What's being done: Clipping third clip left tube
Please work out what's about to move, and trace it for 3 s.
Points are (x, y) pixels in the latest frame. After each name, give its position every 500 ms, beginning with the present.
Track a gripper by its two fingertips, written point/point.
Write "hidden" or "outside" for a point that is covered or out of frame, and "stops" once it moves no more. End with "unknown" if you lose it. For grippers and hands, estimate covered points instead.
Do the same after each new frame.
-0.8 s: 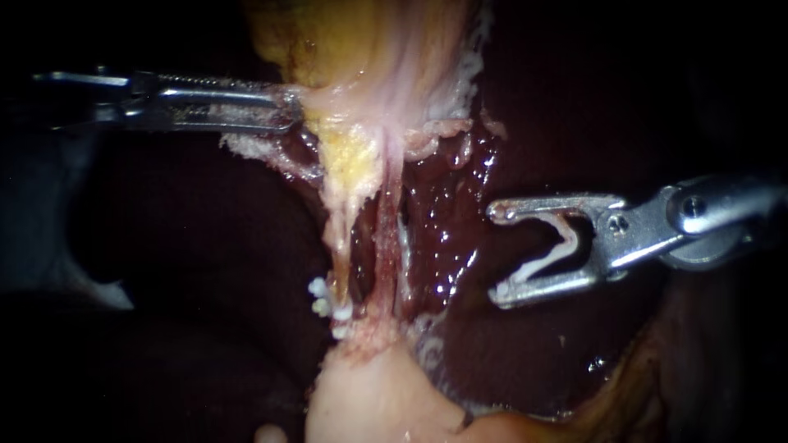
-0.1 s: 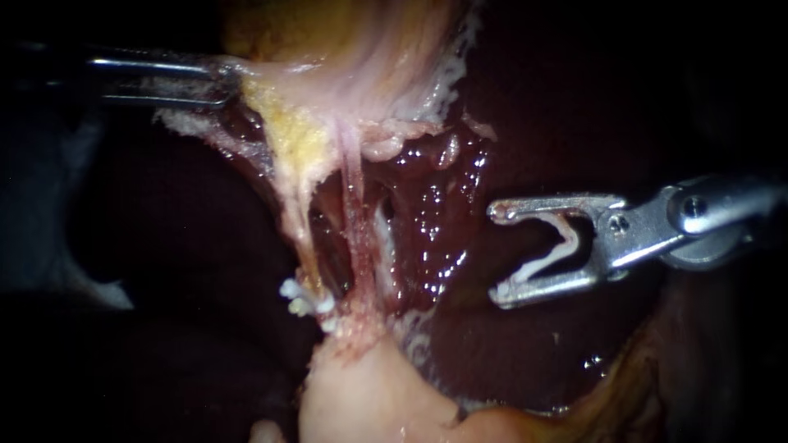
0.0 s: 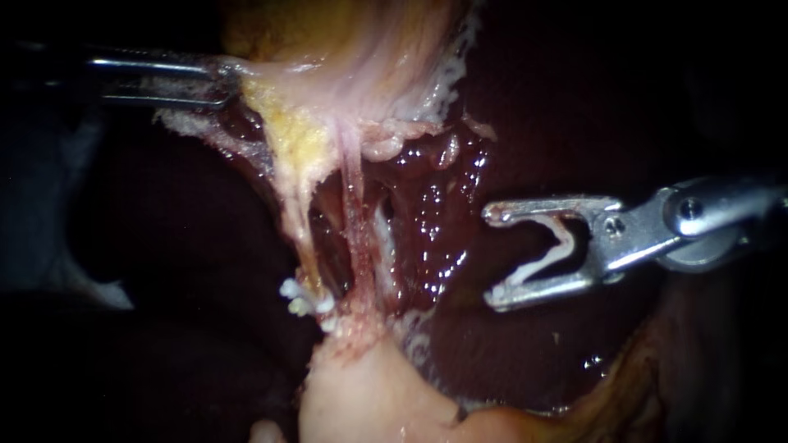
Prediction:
white surgical clip: (537, 252) (463, 262) (408, 253) (362, 248) (314, 243) (286, 240) (275, 242)
right gripper: (484, 214)/(486, 300) (409, 226)/(409, 313) (363, 221)/(356, 299) (321, 219)/(307, 292) (271, 213)/(261, 285) (243, 208)/(232, 280) (232, 219)/(219, 274)

